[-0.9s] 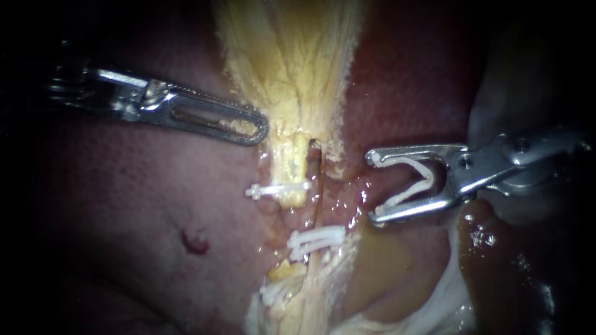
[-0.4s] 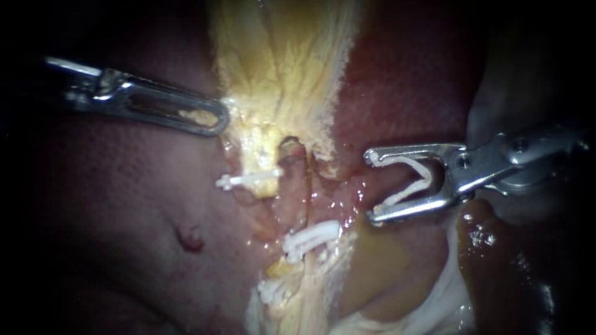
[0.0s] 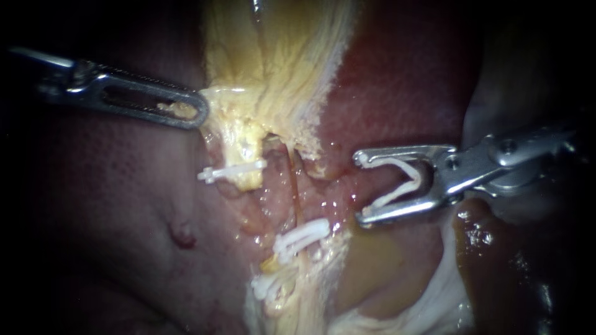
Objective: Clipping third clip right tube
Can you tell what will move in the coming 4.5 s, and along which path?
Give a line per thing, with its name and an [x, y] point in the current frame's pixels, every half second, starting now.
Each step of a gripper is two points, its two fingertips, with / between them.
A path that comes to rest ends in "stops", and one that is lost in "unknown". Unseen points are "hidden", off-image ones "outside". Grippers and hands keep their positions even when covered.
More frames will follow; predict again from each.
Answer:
white surgical clip: [391, 184] [343, 187] [333, 186] [319, 186] [307, 189] [303, 196] [309, 195] [313, 192] [316, 189] [319, 187]
thin reddish tube: [296, 188] [296, 188] [296, 188] [296, 188] [297, 189] [299, 192] [305, 191] [308, 191] [313, 192] [319, 193]
right gripper: [355, 157]/[359, 221] [311, 161]/[310, 219] [303, 163]/[303, 216] [288, 164]/[289, 214] [276, 168]/[278, 216] [267, 176]/[276, 225] [271, 177]/[280, 223] [274, 181]/[281, 214] [277, 186]/[281, 206] [280, 190]/[283, 201]

